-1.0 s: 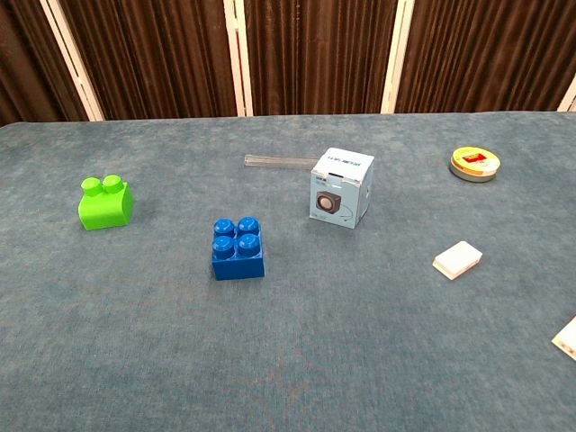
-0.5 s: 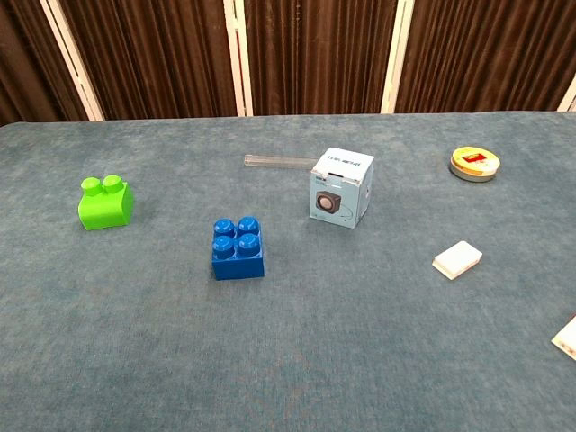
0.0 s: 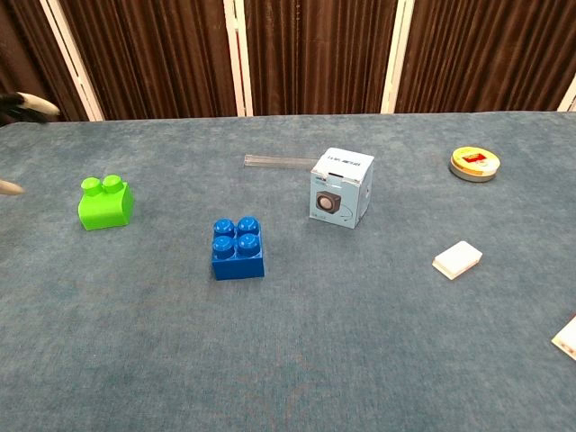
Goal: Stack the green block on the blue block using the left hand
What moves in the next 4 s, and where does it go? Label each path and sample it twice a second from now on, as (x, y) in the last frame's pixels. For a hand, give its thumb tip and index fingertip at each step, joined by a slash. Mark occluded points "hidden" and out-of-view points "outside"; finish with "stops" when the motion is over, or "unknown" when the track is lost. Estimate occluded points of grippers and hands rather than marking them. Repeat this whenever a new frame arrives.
green toy block: (106, 203) (106, 203) (103, 207) (133, 185) (192, 196) (226, 216) (231, 224) stops
left five-fingered robot hand: (23, 191)/(59, 112) (91, 213)/(120, 167) (110, 226)/(131, 192) (143, 203)/(162, 165) (205, 218)/(224, 177) (239, 239)/(257, 197) (244, 249)/(260, 207) (243, 250)/(262, 202) (229, 239)/(263, 160)

